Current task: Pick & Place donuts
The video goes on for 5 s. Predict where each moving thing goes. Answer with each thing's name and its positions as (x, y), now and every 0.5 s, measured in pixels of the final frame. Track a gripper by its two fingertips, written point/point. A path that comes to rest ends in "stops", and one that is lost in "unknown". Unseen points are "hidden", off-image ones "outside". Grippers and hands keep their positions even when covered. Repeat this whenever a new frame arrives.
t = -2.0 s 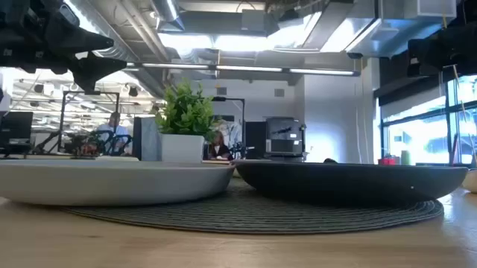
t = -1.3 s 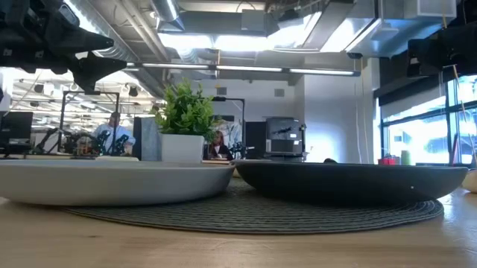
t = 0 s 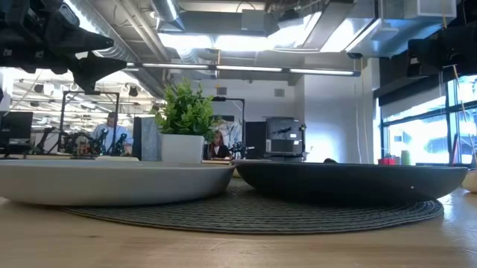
small pale-iced donut: hidden hidden hidden hidden hidden hidden hidden hidden hidden (314, 110) (311, 145)
robot's right gripper: (446, 33)/(416, 43) (446, 32)/(415, 44) (447, 25)/(416, 45) (398, 26)/(385, 42) (373, 93)/(380, 97) (373, 131)/(382, 131) (382, 158)/(391, 156) (387, 175)/(396, 171) (391, 173)/(392, 172) (322, 115)/(322, 116) (309, 157)/(309, 157)

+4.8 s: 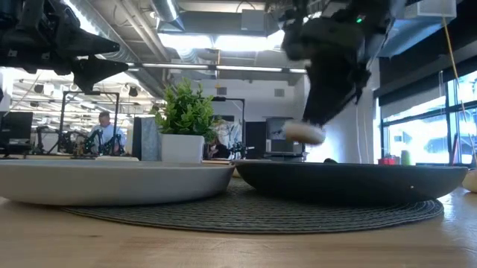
small pale-iced donut: (304, 133) (320, 163) (323, 165) hidden hidden hidden hidden hidden hidden hidden hidden
small red sprinkled donut: hidden hidden hidden hidden hidden hidden hidden hidden (369, 148) (367, 151) (370, 167)
robot's right gripper: (305, 137)/(305, 137) (322, 166)/(323, 166) (325, 167)/(326, 166) (340, 141)/(342, 142) outside outside outside outside (374, 147)/(374, 147) (362, 149)/(362, 149) (366, 166)/(366, 166)

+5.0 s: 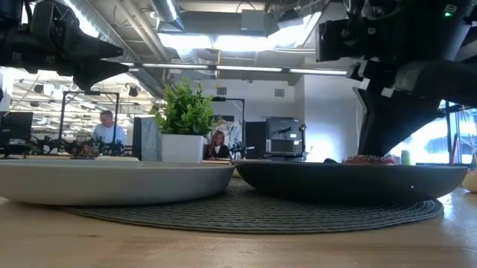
large white-iced donut: (117, 163) (117, 163) (117, 163) (117, 163) (117, 163) (117, 163) (117, 163) (125, 138) (135, 107) (111, 90) (106, 125)
robot's left gripper: (129, 68)/(124, 54) (129, 68)/(123, 54) (127, 56)/(121, 39) (114, 108)/(126, 100) (98, 150)/(116, 149) (100, 158)/(118, 158) (101, 158)/(117, 159) (106, 158)/(112, 158) (129, 112)/(130, 112) (102, 85)/(102, 84) (113, 135)/(113, 134)
robot's right gripper: (366, 166)/(366, 166) (370, 169)/(366, 165) (404, 115)/(398, 112) (412, 46)/(408, 51) (413, 45)/(409, 50) (414, 46)/(409, 51) (414, 46)/(410, 51) (414, 46)/(410, 52) (420, 47)/(415, 53) (420, 47)/(414, 53) (414, 49)/(410, 54)

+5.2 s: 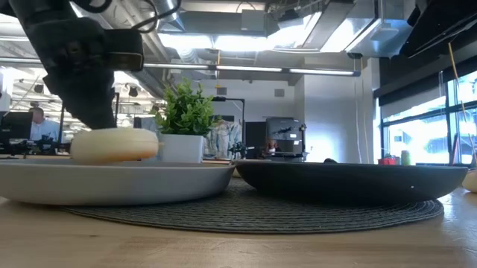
large white-iced donut: (114, 146) (113, 149) (111, 158) (110, 166) stops
small chocolate donut: hidden hidden hidden hidden hidden hidden (22, 127) (152, 37) (242, 2) (255, 1) (255, 3)
robot's left gripper: (116, 143)/(116, 142) (115, 146)/(115, 144) (115, 147)/(114, 143) (87, 127)/(84, 119) outside outside outside (174, 31)/(174, 30) outside outside outside
robot's right gripper: (414, 48)/(410, 54) (415, 49)/(410, 54) (415, 49)/(410, 54) (415, 49)/(410, 54) (415, 48)/(409, 54) (414, 47)/(409, 52) (411, 46)/(406, 51) outside outside outside outside

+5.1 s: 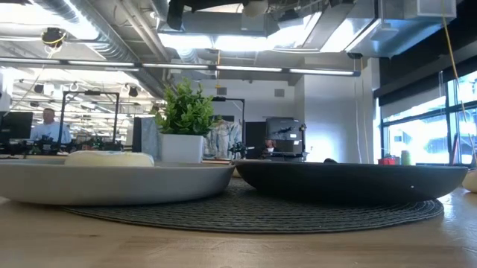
small chocolate donut: (255, 3) (277, 42) (300, 80) (314, 113) (316, 135) (319, 156) (328, 171) stops
robot's left gripper: outside outside outside outside outside outside outside (239, 40)/(243, 29) (260, 44)/(261, 40) (274, 128)/(278, 131) (262, 159)/(266, 163)
robot's right gripper: outside outside (290, 37)/(290, 38) (331, 126)/(331, 126) (331, 149)/(331, 149) (331, 149)/(331, 150) (322, 147)/(323, 151) (354, 58)/(353, 65) (374, 50)/(372, 57) (411, 73)/(408, 78) (418, 76)/(415, 81)

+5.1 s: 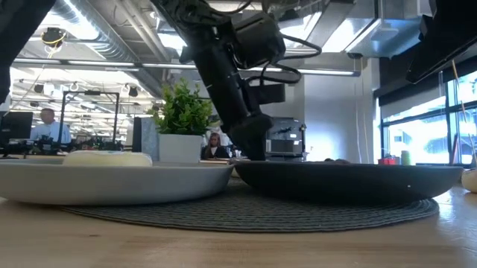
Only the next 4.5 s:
large chocolate-drizzled donut: (252, 168) (252, 168) (241, 103) (185, 108) (187, 157) (180, 162) (178, 165) (175, 168) stops
robot's left gripper: (260, 164)/(263, 168) (260, 165)/(260, 166) (251, 94)/(251, 94) (194, 87)/(194, 87) (198, 145)/(198, 145) (198, 146)/(197, 147) (191, 152)/(190, 153) (182, 134)/(178, 134) (32, 54)/outside outside
robot's right gripper: (418, 76)/(415, 81) (418, 76)/(415, 80) (417, 76)/(415, 80) (411, 73)/(409, 77) (415, 67)/(412, 73) (425, 69)/(421, 75) (425, 69)/(421, 75) (425, 69)/(421, 76) (423, 69)/(420, 75) (418, 60)/(415, 68)

